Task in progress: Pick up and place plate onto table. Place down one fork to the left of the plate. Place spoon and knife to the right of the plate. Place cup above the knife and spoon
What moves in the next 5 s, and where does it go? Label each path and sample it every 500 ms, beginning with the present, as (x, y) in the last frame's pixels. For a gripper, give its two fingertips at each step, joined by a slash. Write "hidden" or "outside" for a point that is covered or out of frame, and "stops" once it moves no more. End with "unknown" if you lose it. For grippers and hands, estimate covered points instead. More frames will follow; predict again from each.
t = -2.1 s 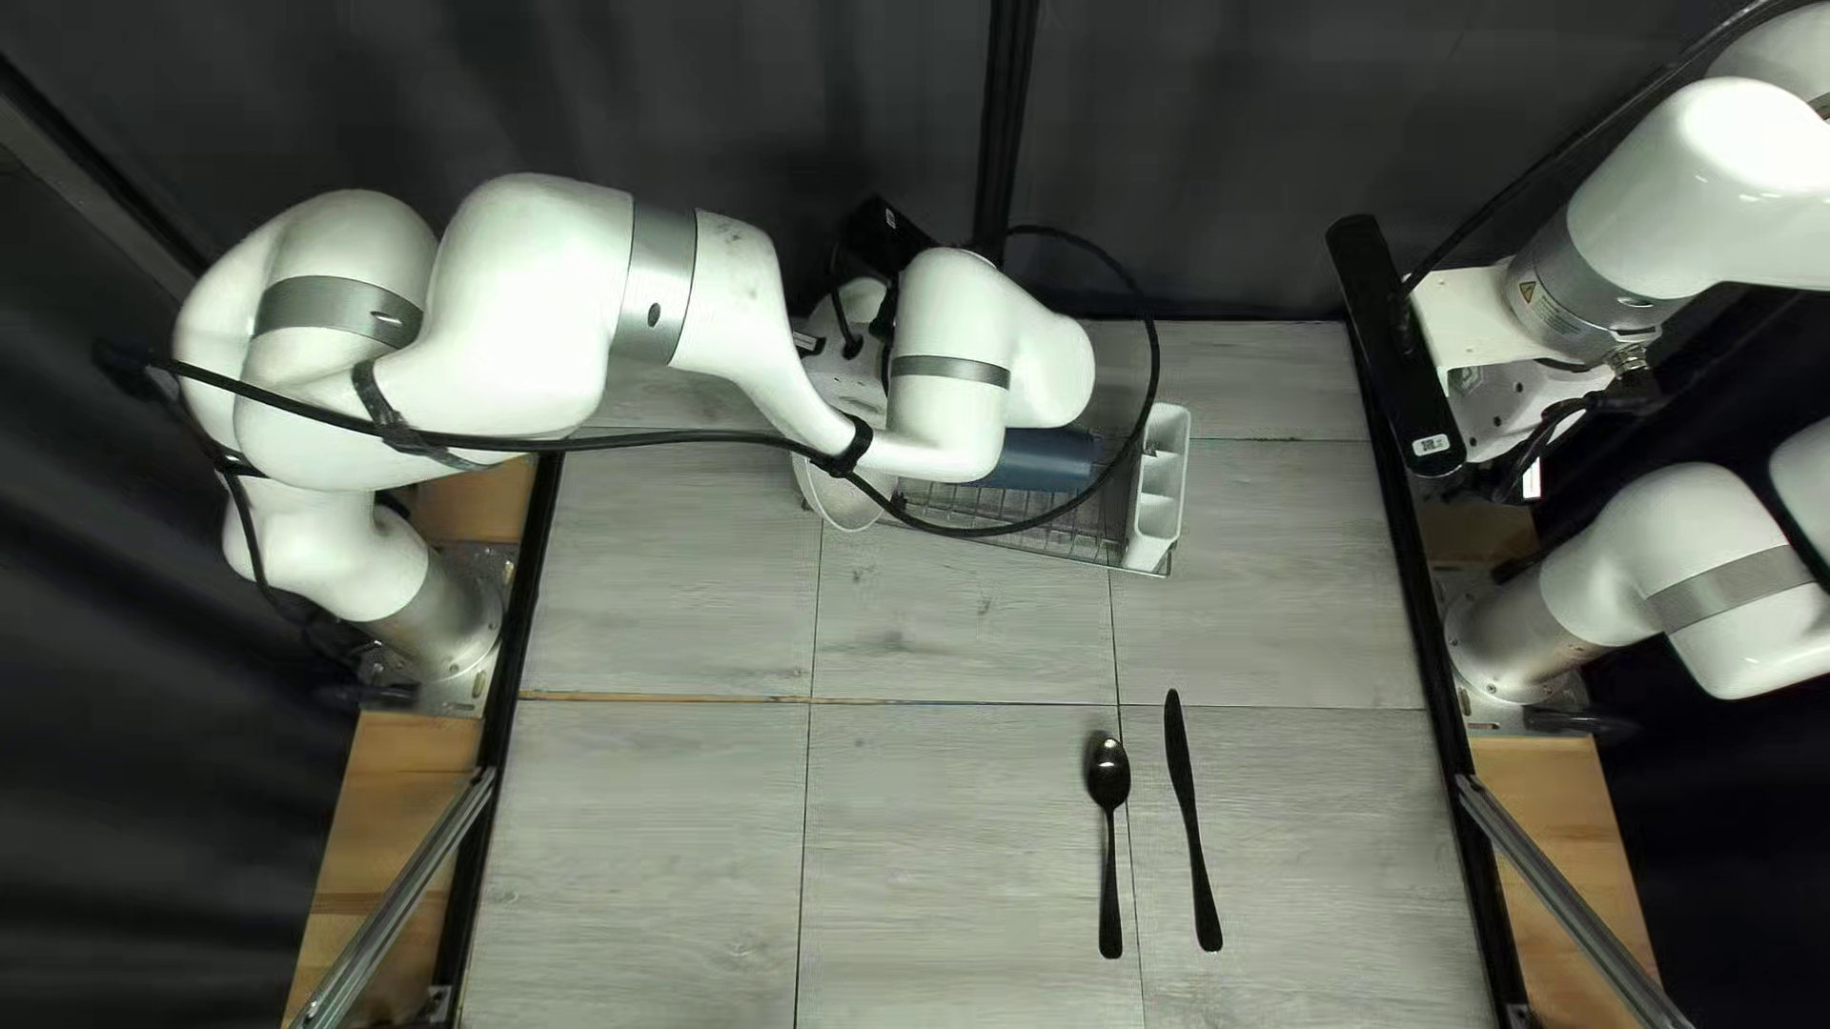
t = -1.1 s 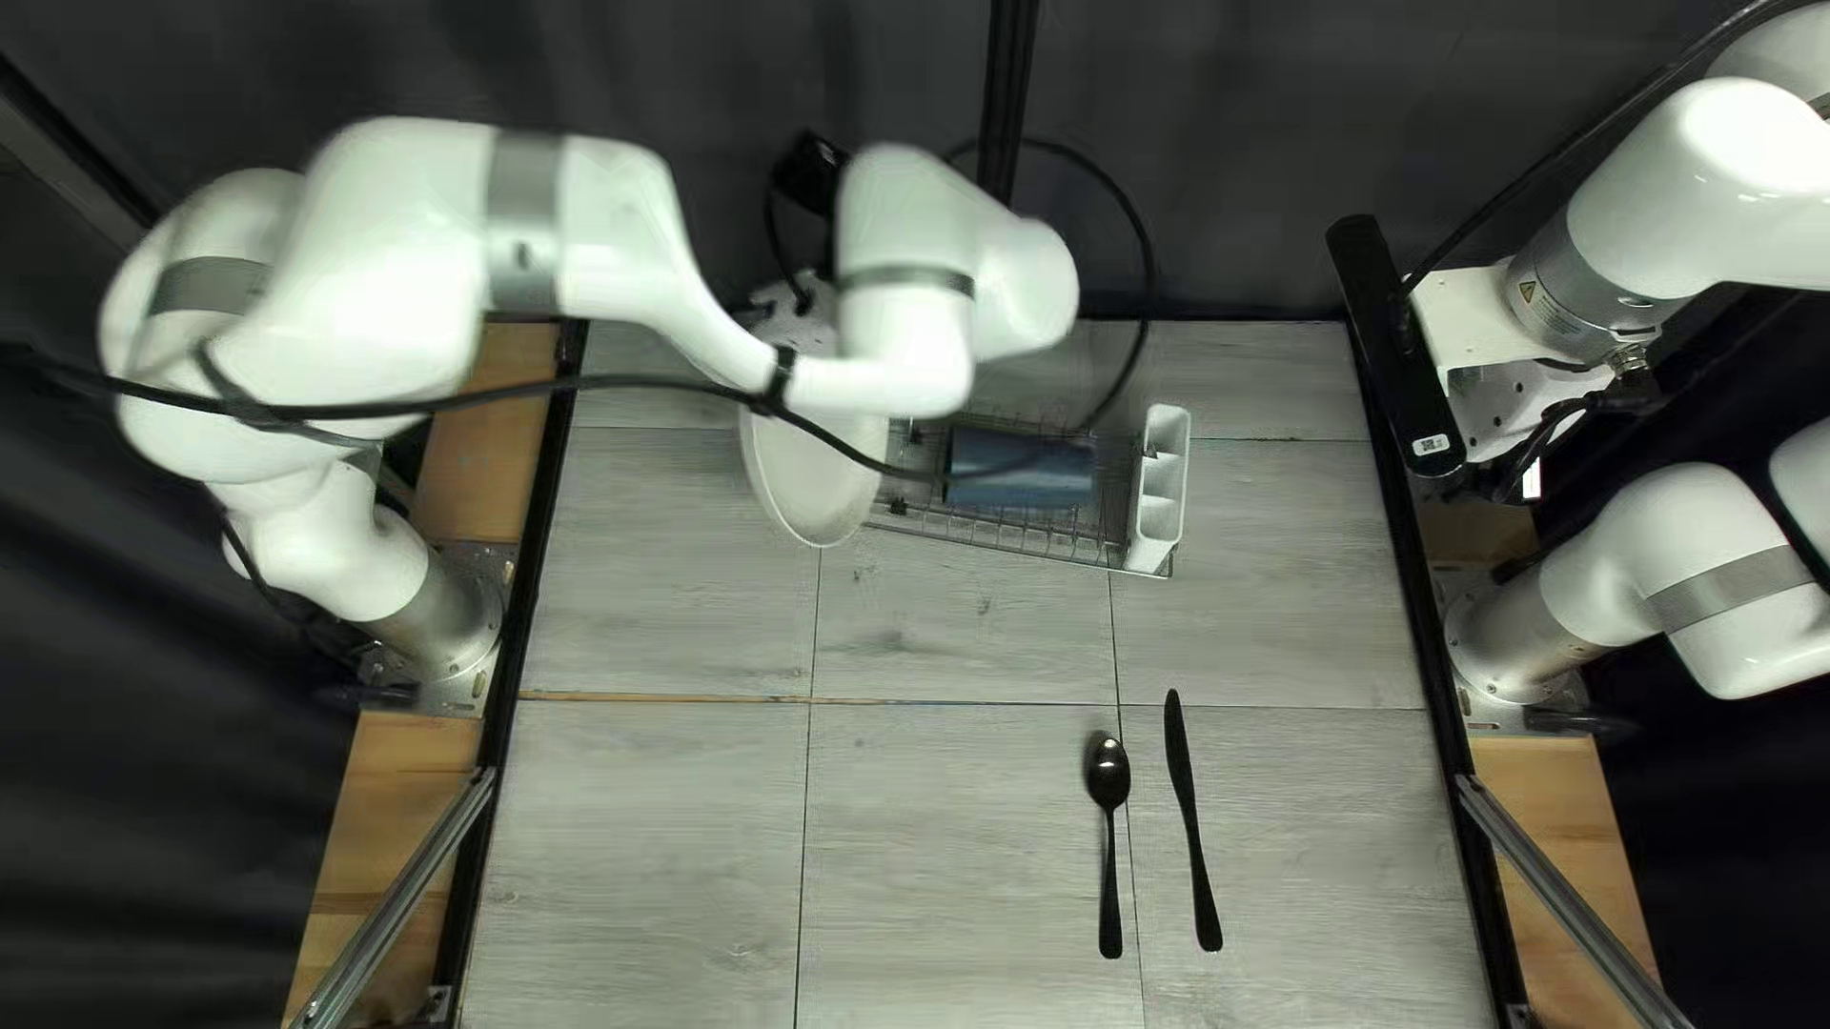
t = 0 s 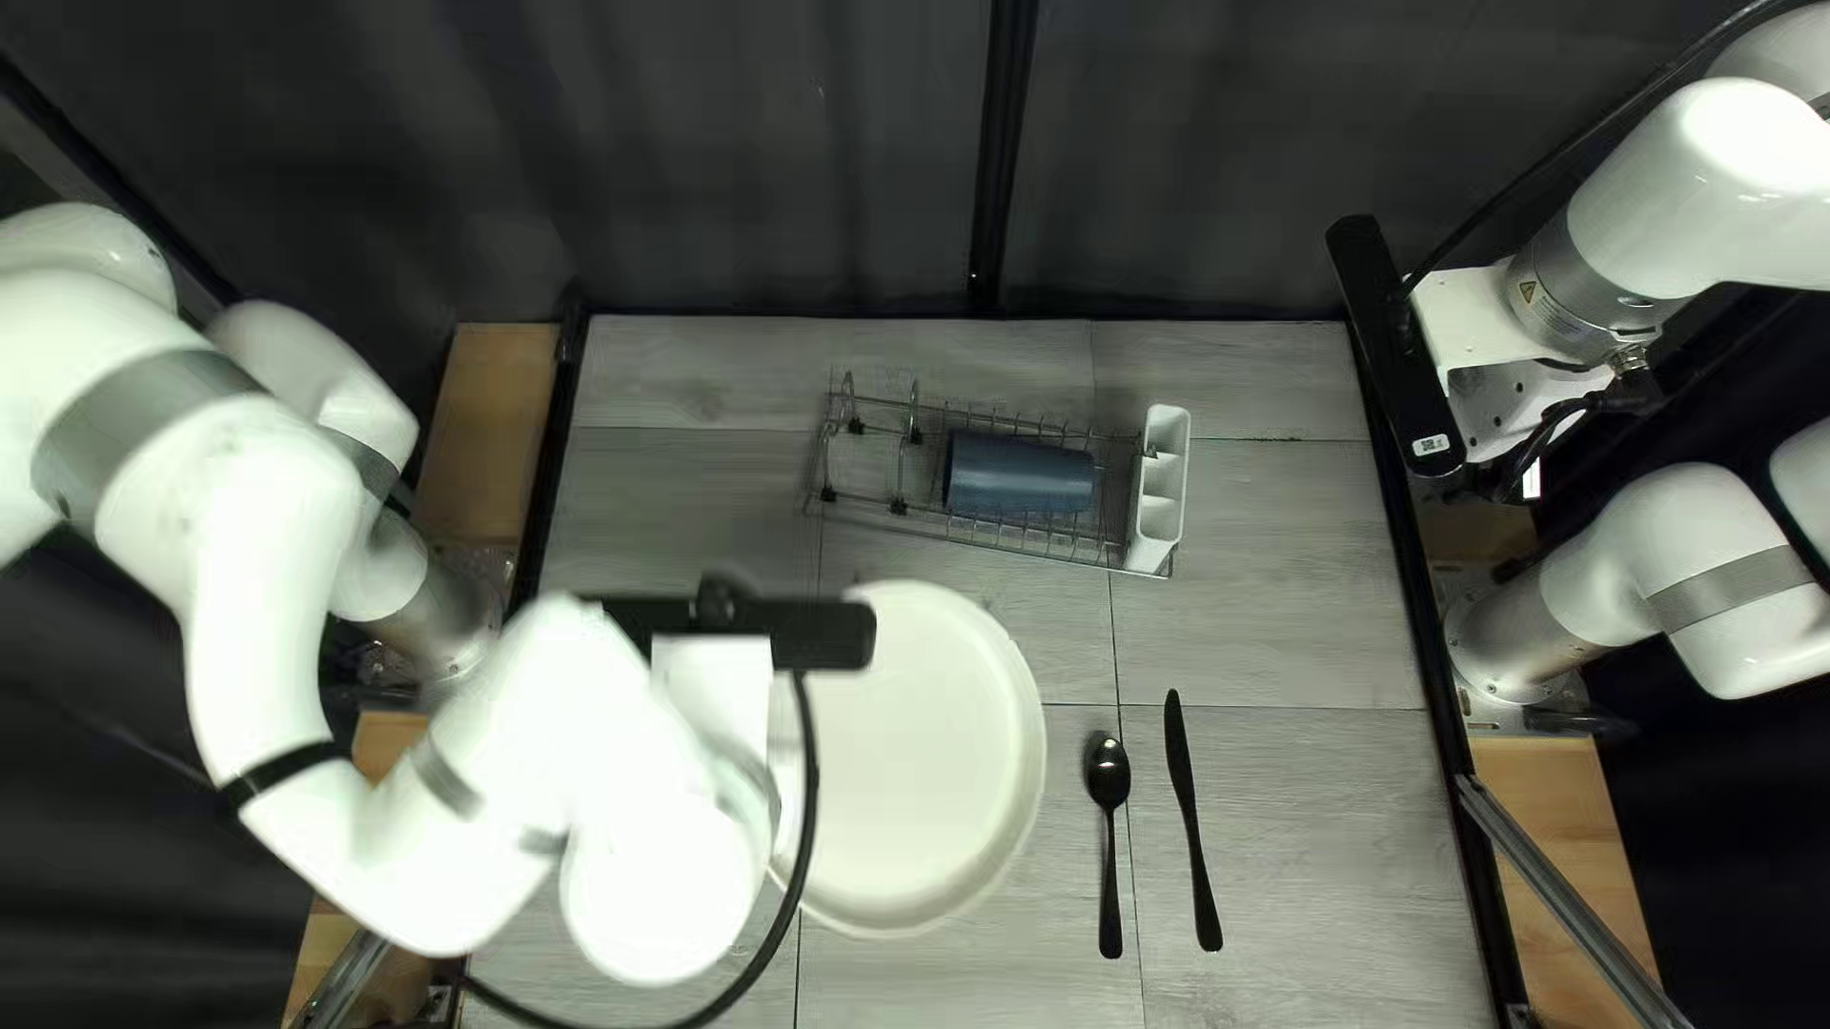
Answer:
white plate: (884, 757) (911, 807) (878, 789) (883, 814) (886, 829) stops
robot's left gripper: (738, 750)/(738, 750) (768, 807)/(768, 807) (741, 798)/(741, 798) (745, 826)/(745, 826) (689, 846)/(789, 827) (652, 770)/(763, 765) (648, 747)/(761, 746) (622, 648)/(735, 676) (547, 487)/(624, 581) (485, 407)/(530, 518) (482, 403)/(522, 517)

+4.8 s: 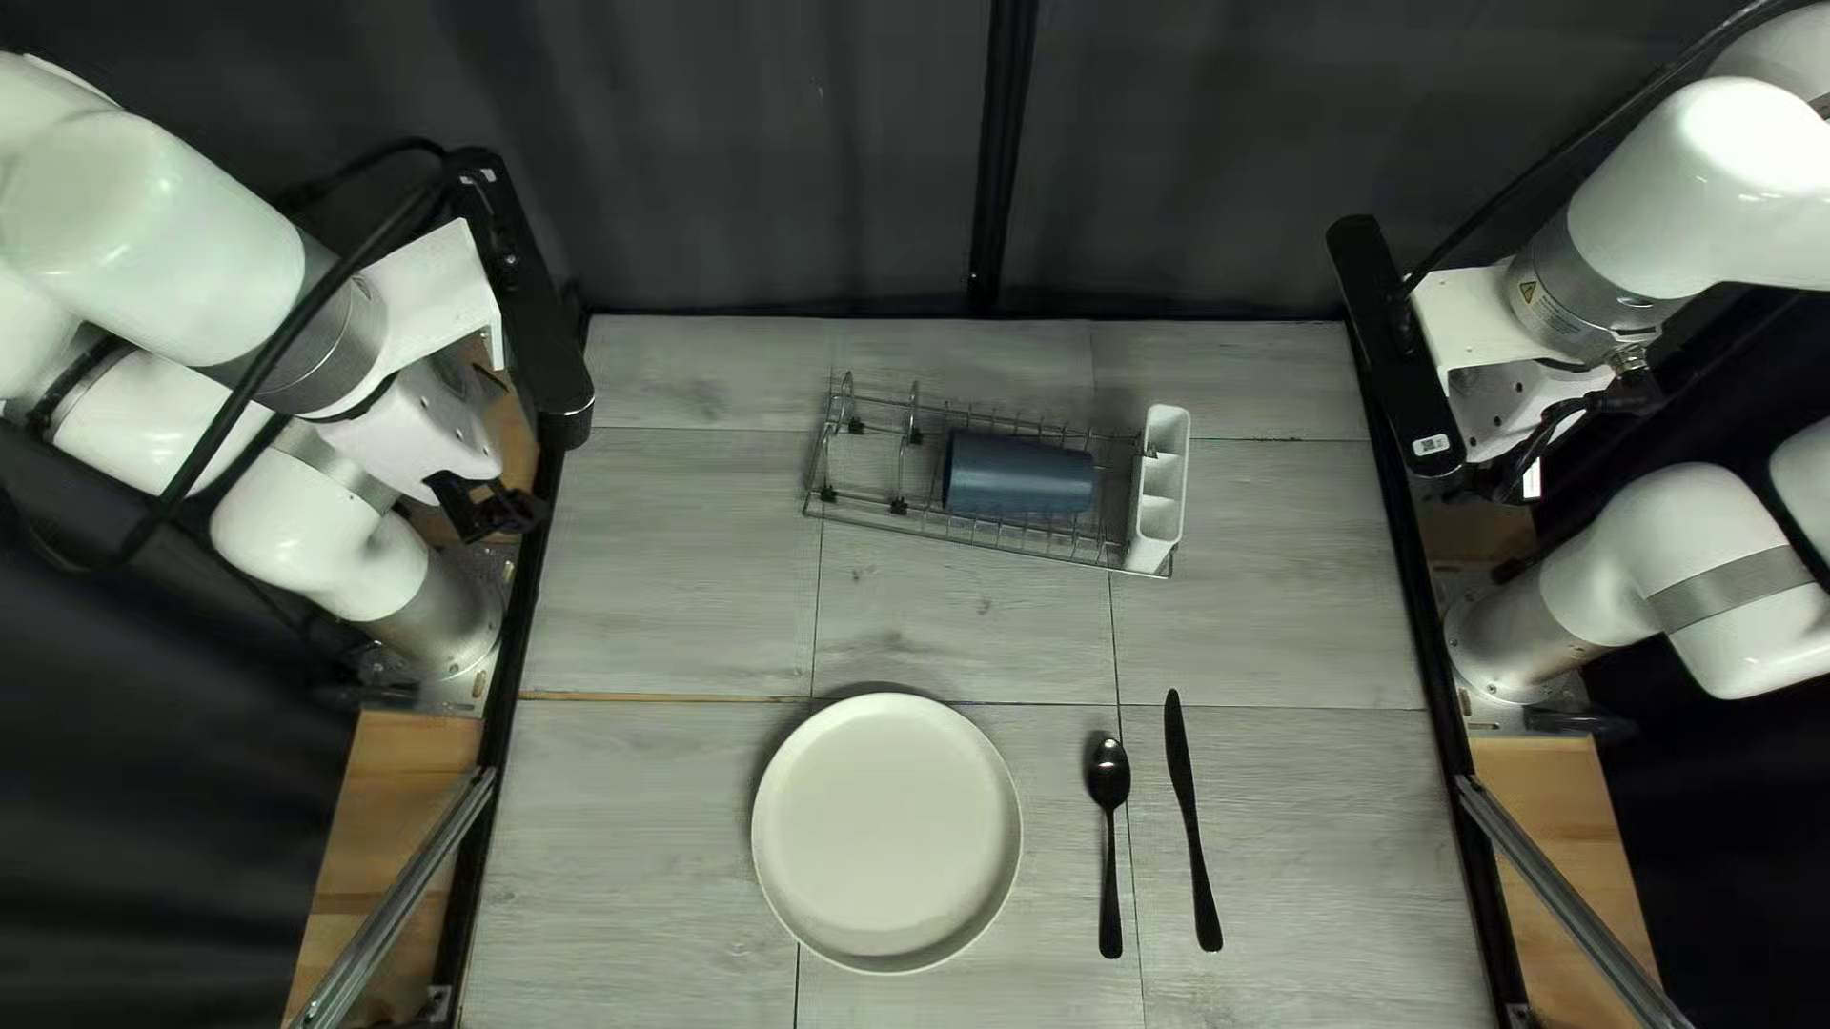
dark metal fork: (1152, 466) (1152, 466) (1152, 466) (1152, 466) (1152, 466) hidden hidden hidden (1034, 598) (998, 589) (998, 589)
robot's left gripper: (482, 403)/(522, 517) (482, 403)/(522, 517) (482, 403)/(522, 517) (482, 403)/(522, 517) (482, 403)/(522, 517) (482, 403)/(522, 517) (482, 403)/(522, 517) (482, 403)/(522, 517) (482, 403)/(522, 517) (482, 403)/(522, 517) (669, 417)/(691, 533)
robot's right gripper: (1444, 491)/(1402, 383) (1407, 487)/(1373, 381) (1262, 479)/(1261, 383) (1164, 498)/(1172, 409) (1157, 459)/(1157, 459) (1181, 442)/(1181, 442) (1262, 548)/(1262, 548) (1260, 584)/(1260, 584) (1117, 601)/(1117, 601) (1094, 586)/(1094, 586) (1094, 586)/(1094, 586)

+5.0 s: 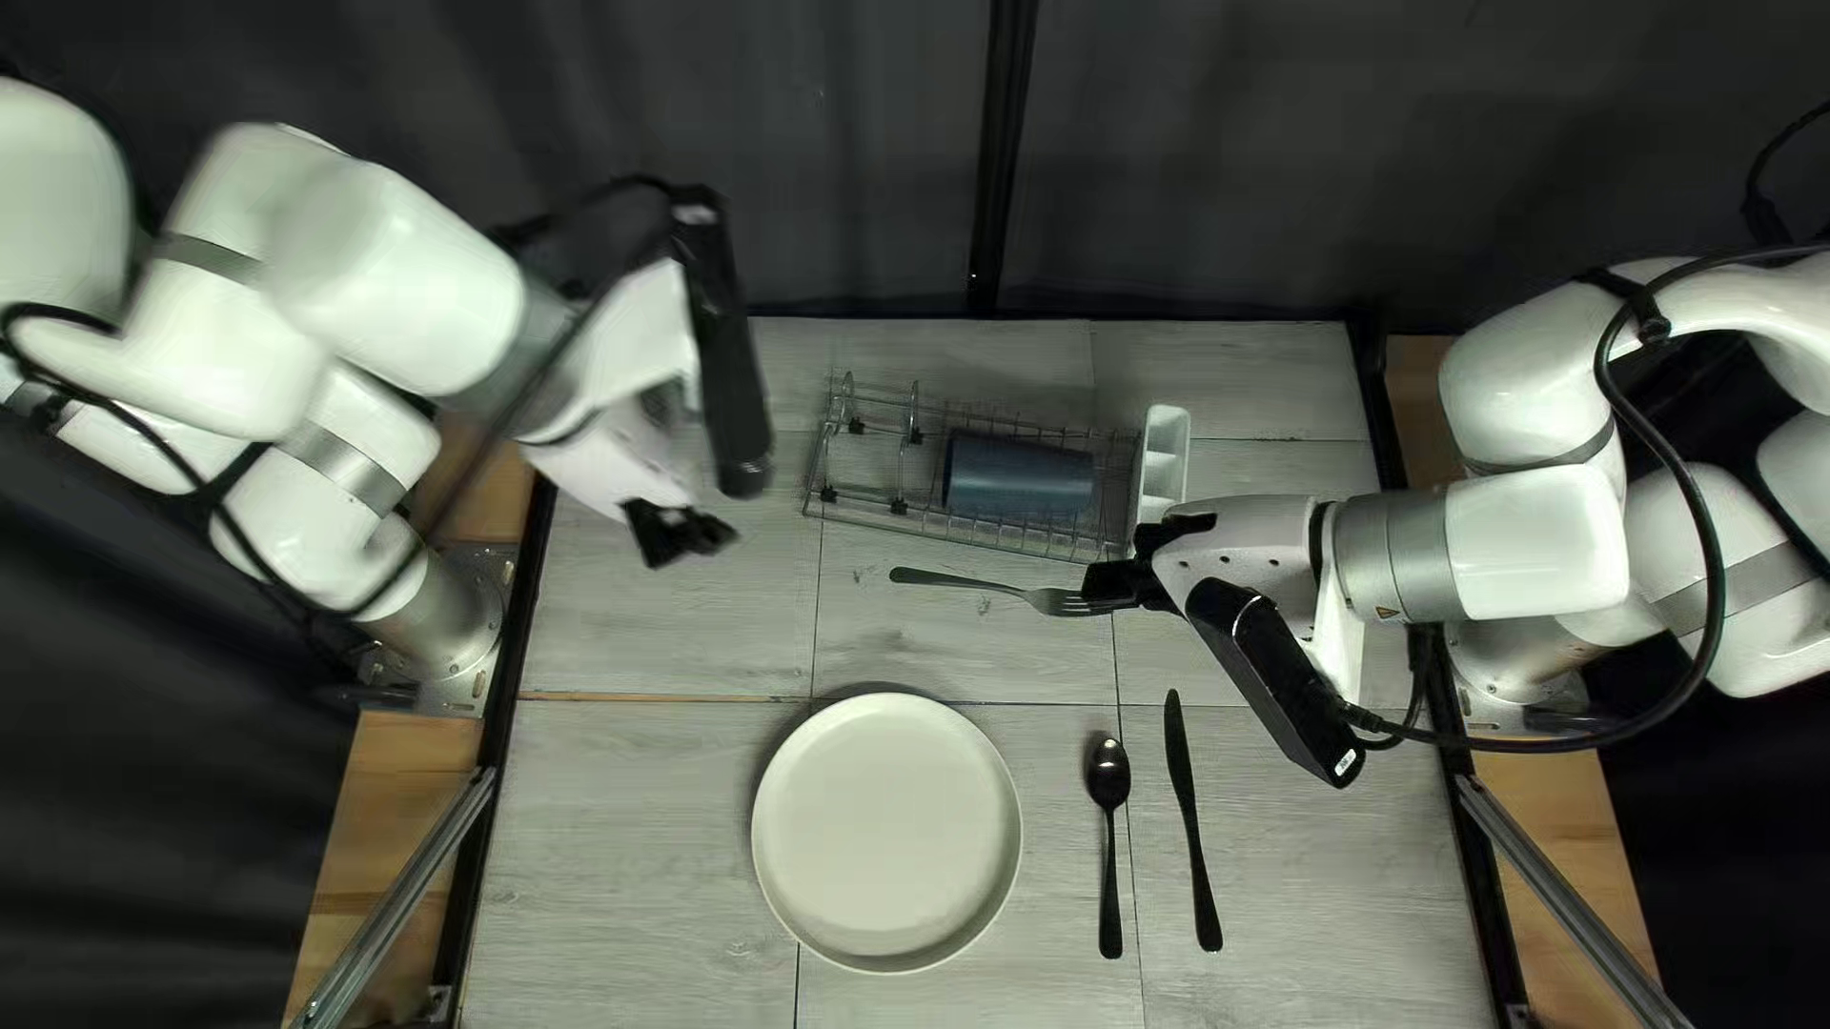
dark metal fork: (998, 589) (998, 589) (998, 589) (998, 589) (998, 589) (995, 597) (949, 603) (847, 636) (769, 657) (733, 668) (683, 729)
robot's left gripper: (688, 423)/(707, 539) (832, 480)/(822, 594) (860, 505)/(841, 618) (939, 539)/(905, 644) (954, 607)/(952, 612) (954, 610)/(954, 610) (907, 612)/(907, 612) (769, 660)/(769, 660) (729, 683)/(729, 683) (686, 710)/(686, 710) (652, 790)/(652, 790)
robot's right gripper: (1094, 586)/(1094, 586) (1094, 586)/(1094, 586) (1094, 586)/(1094, 586) (1094, 586)/(1094, 586) (1094, 586)/(1094, 586) (1094, 587)/(1094, 587) (1136, 621)/(1081, 546) stops

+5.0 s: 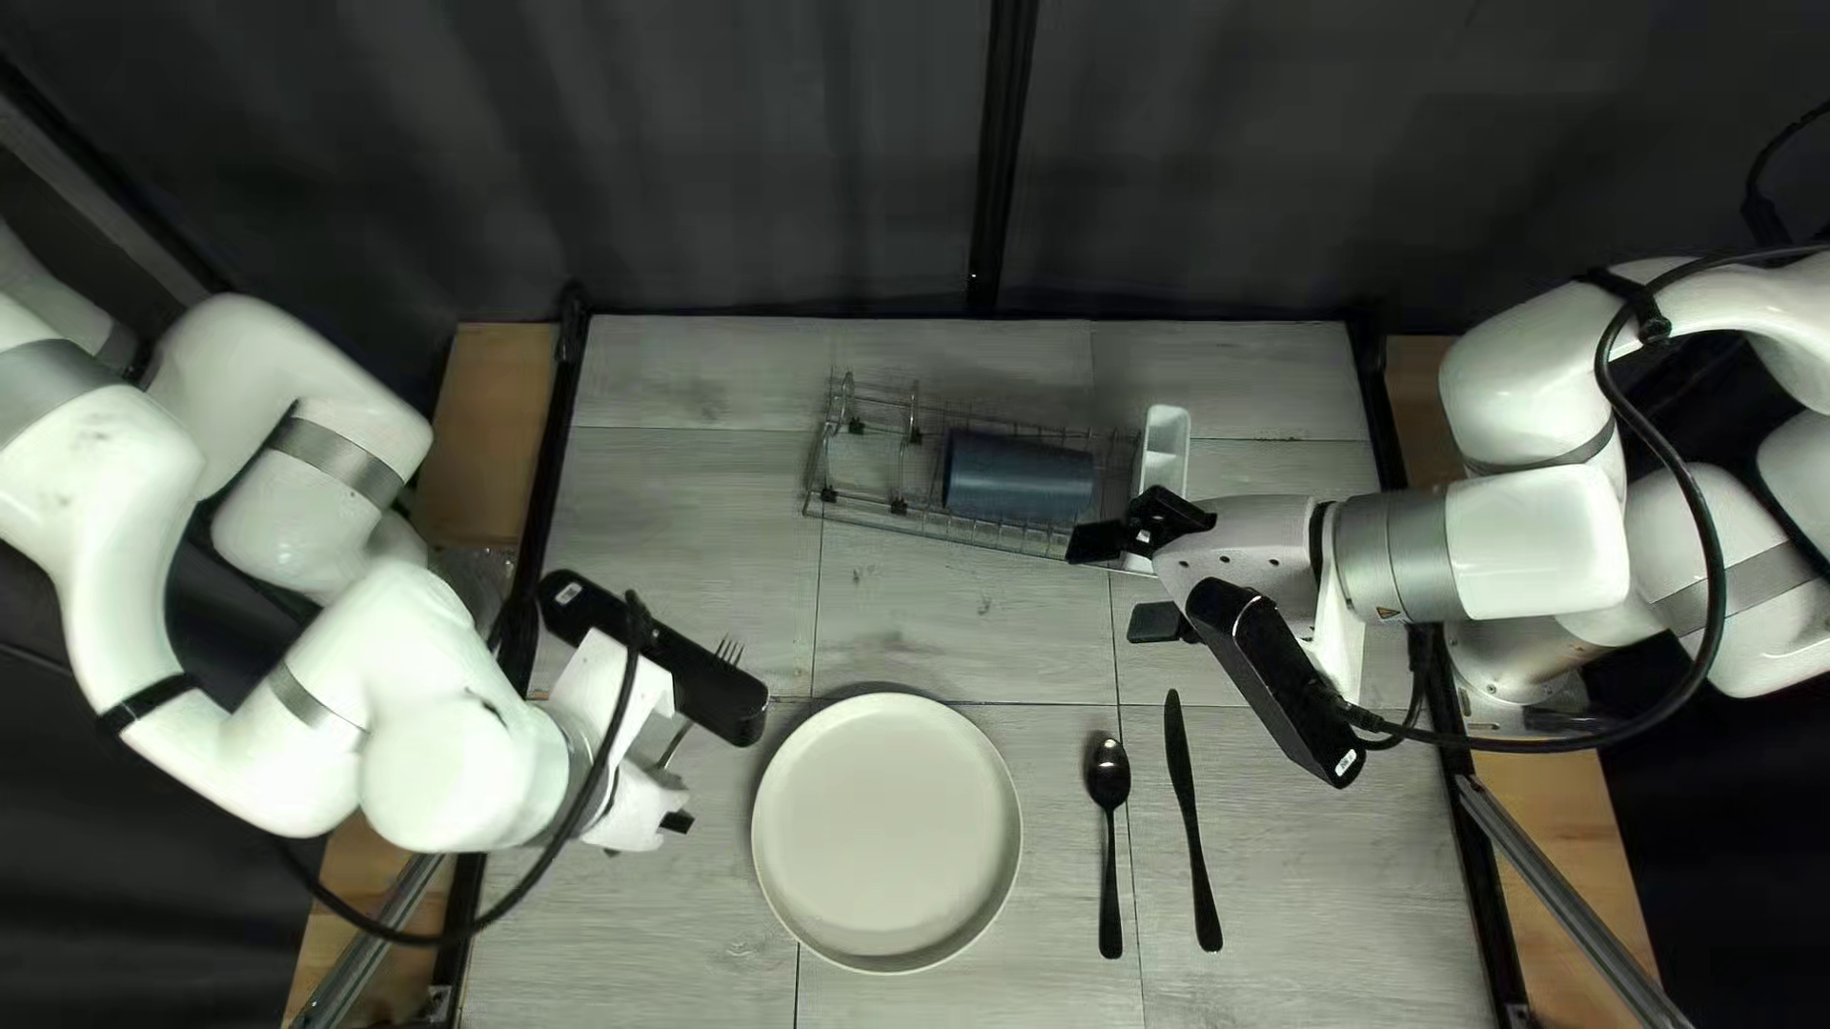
dark metal fork: (683, 729) (675, 773) (674, 798) (679, 806) (686, 811) stops
robot's left gripper: (652, 788)/(652, 788) (660, 813)/(660, 813) (665, 840)/(665, 840) (679, 864)/(679, 864) (680, 858)/(690, 859) (637, 840)/(732, 852) (616, 761)/(719, 790) (625, 732)/(724, 780) (569, 559)/(628, 651) (522, 487)/(548, 596) (505, 458)/(513, 574)

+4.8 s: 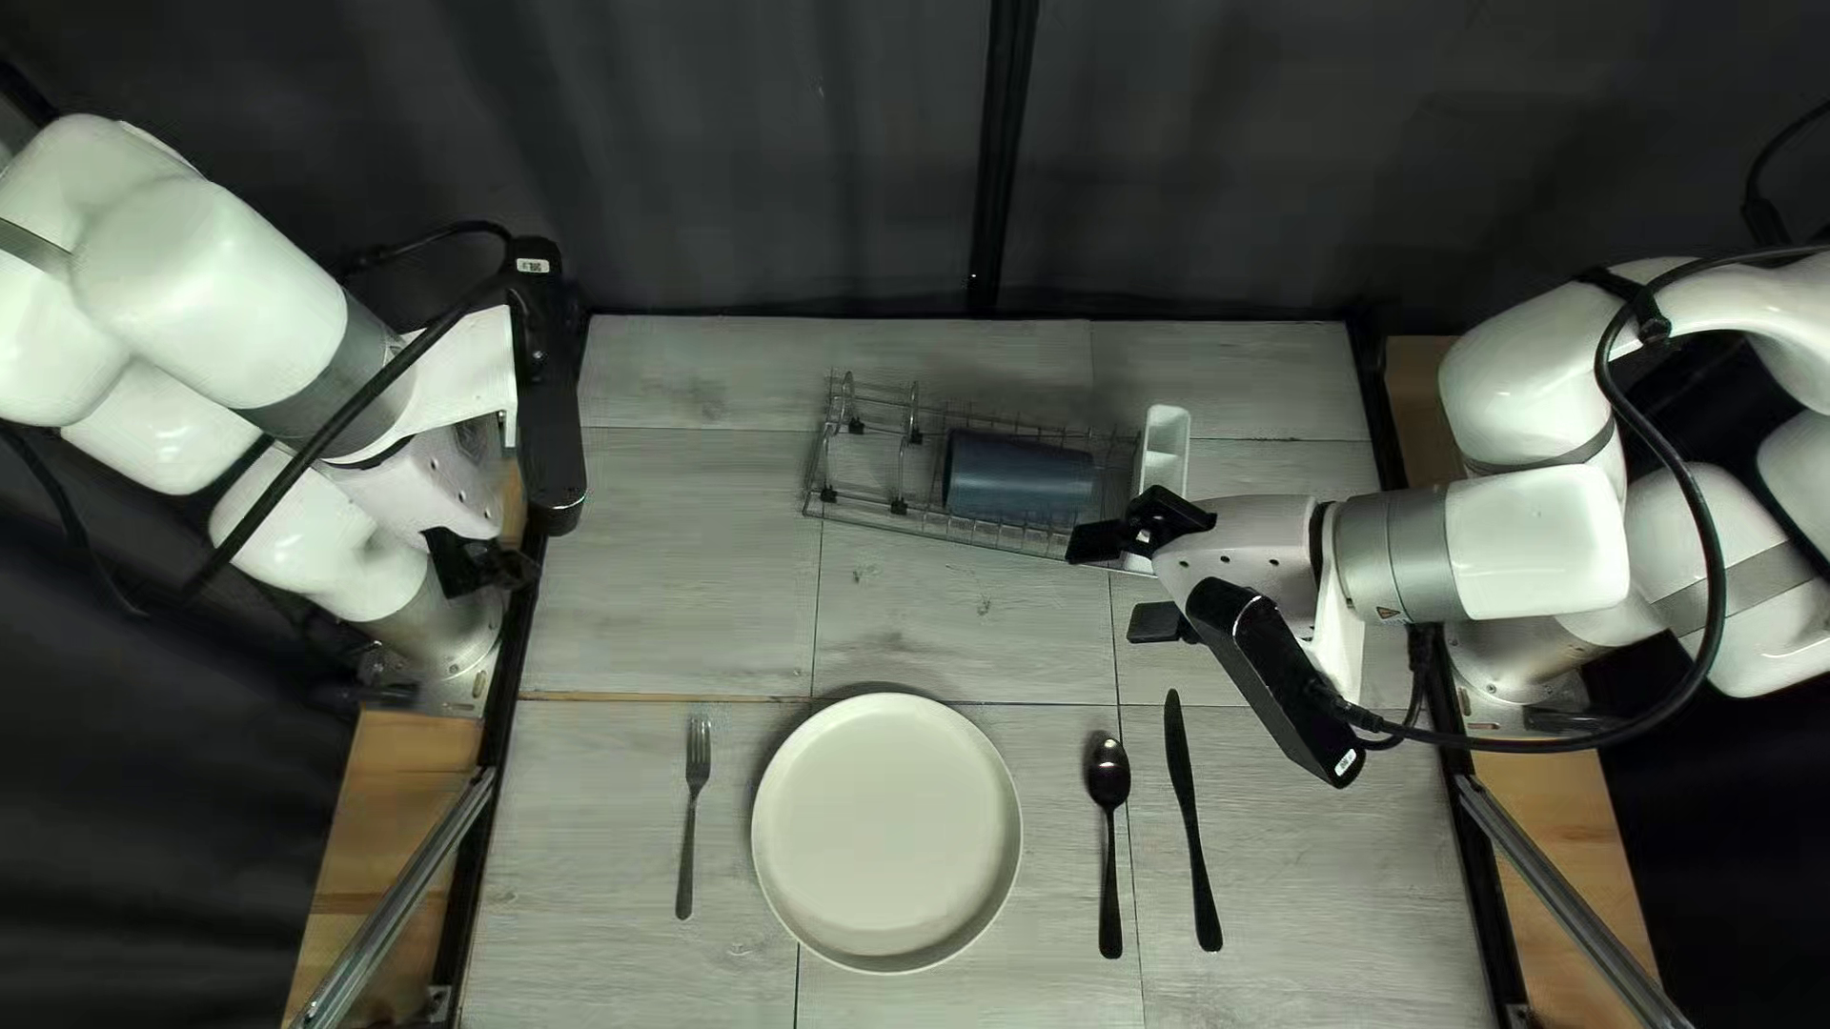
dark blue cup: (1021, 474) (1021, 474) (1021, 474) (1021, 474) (1021, 474) (1018, 476) (1021, 477) (1042, 483) stops
robot's right gripper: (1136, 621)/(1081, 546) (1154, 525)/(1094, 428) (1150, 503)/(1089, 408) (1050, 476)/(1034, 387) (1055, 501)/(1046, 418) (1056, 494)/(1052, 454) (1057, 461)/(1057, 461) (1077, 485)/(1076, 480) (1079, 504)/(1071, 417) stops

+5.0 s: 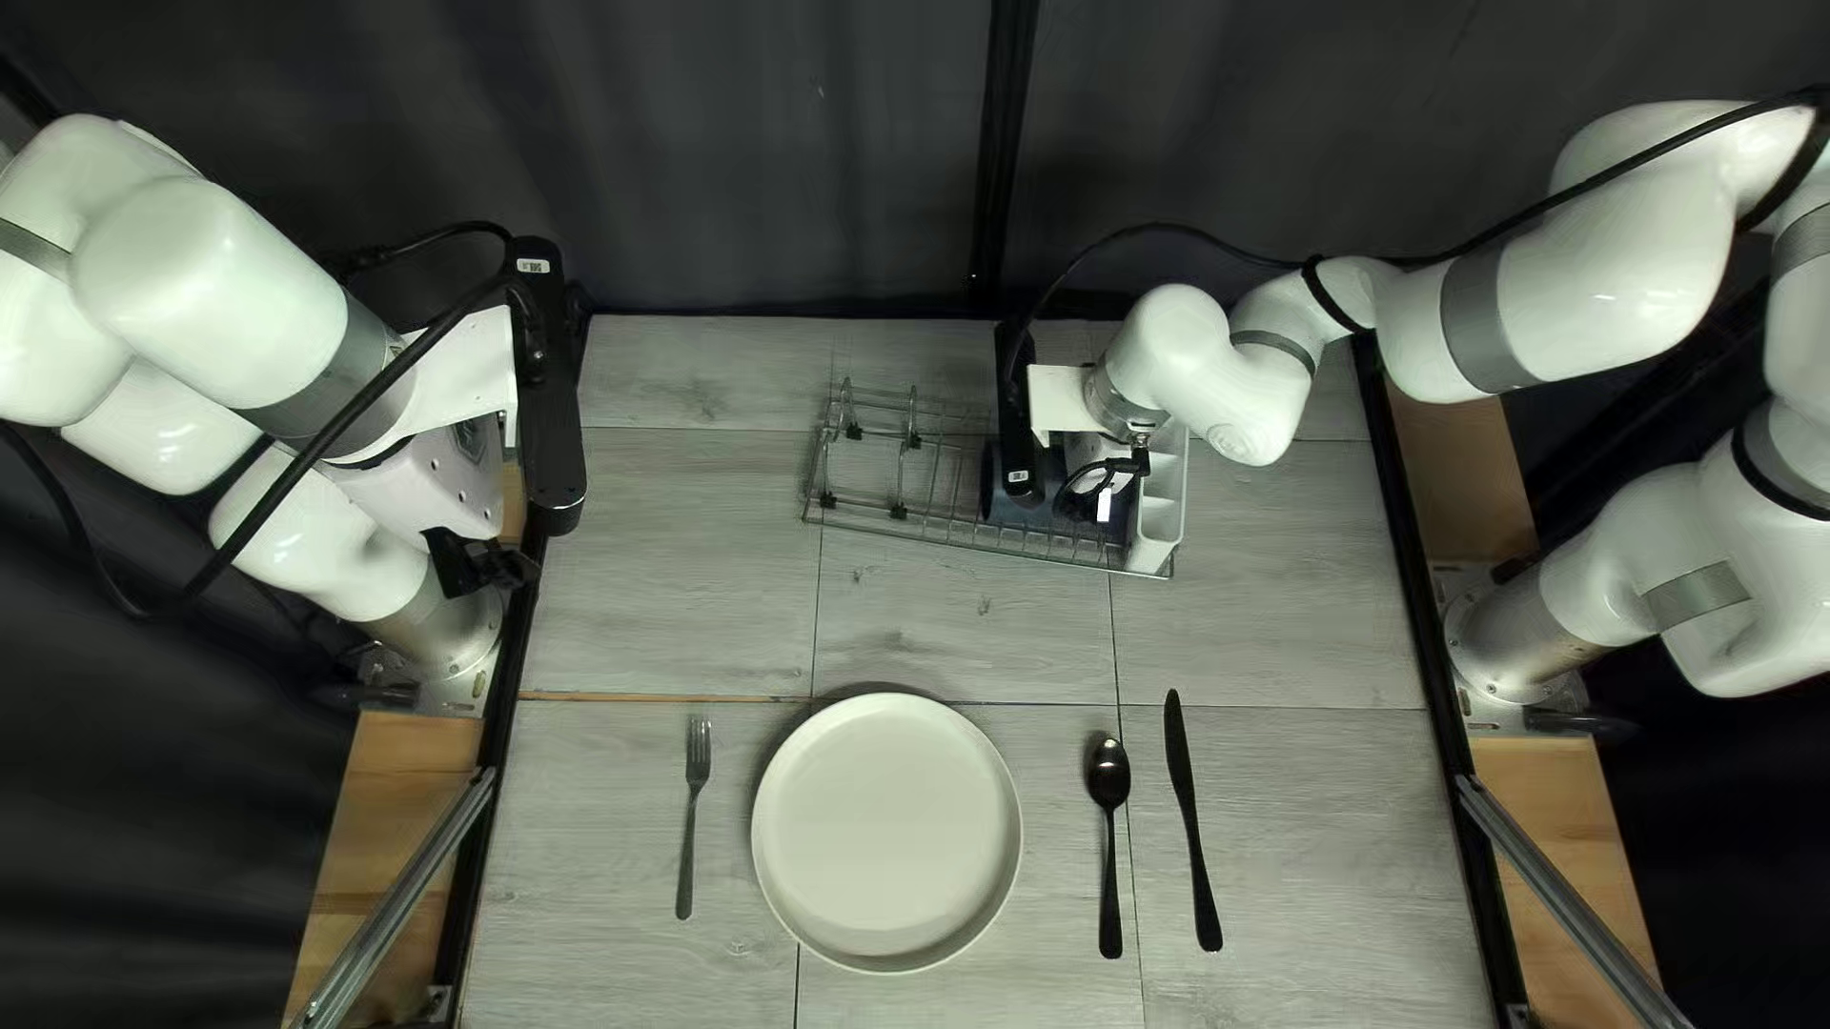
dark blue cup: (1055, 486) (1051, 474) (1028, 541) (992, 620) (962, 686) (968, 668) (974, 650) (954, 707) (938, 753) (890, 838) (895, 838)
robot's right gripper: (1076, 510)/(1068, 431) (1061, 474)/(1061, 474) (1047, 524)/(1047, 524) (1028, 598)/(1028, 598) (980, 704)/(980, 704) (994, 664)/(994, 664) (1008, 643)/(1008, 643) (982, 713)/(982, 713) (968, 758)/(968, 758) (916, 840)/(916, 840) (917, 888)/(904, 782)

